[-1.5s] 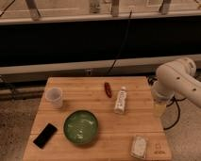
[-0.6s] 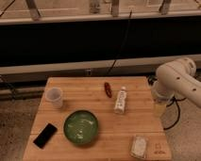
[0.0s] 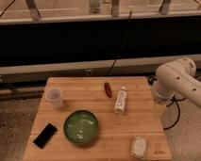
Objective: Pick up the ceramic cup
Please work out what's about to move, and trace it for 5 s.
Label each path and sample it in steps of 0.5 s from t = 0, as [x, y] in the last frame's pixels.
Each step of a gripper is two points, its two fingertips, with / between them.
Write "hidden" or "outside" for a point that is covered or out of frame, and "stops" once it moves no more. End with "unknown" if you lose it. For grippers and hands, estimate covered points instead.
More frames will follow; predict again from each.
robot's right gripper: [154, 116]/[148, 93] [146, 113]/[139, 91] [136, 109]/[127, 87] [128, 105]/[117, 85] [118, 101]/[106, 82] [111, 99]/[97, 81] [103, 97]/[89, 80] [98, 96]/[82, 80] [93, 96]/[77, 81] [86, 96]/[69, 82] [80, 97]/[63, 84]

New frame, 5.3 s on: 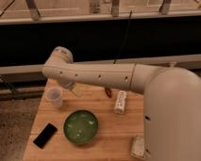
translucent white cup: [55, 98] [55, 98] [55, 98] [55, 98] [55, 98] [55, 98] [55, 98] [54, 98] [53, 97] [52, 96] [52, 94]
robot's right gripper: [79, 97]/[61, 84] [74, 97]/[56, 85] [71, 98]/[52, 87] [69, 101]/[51, 90] [69, 103]/[51, 94] [69, 106]/[51, 97] [68, 107]/[50, 99] [65, 107]/[53, 101] [59, 105]/[57, 104] [59, 102]/[57, 102] [59, 100]/[57, 100]

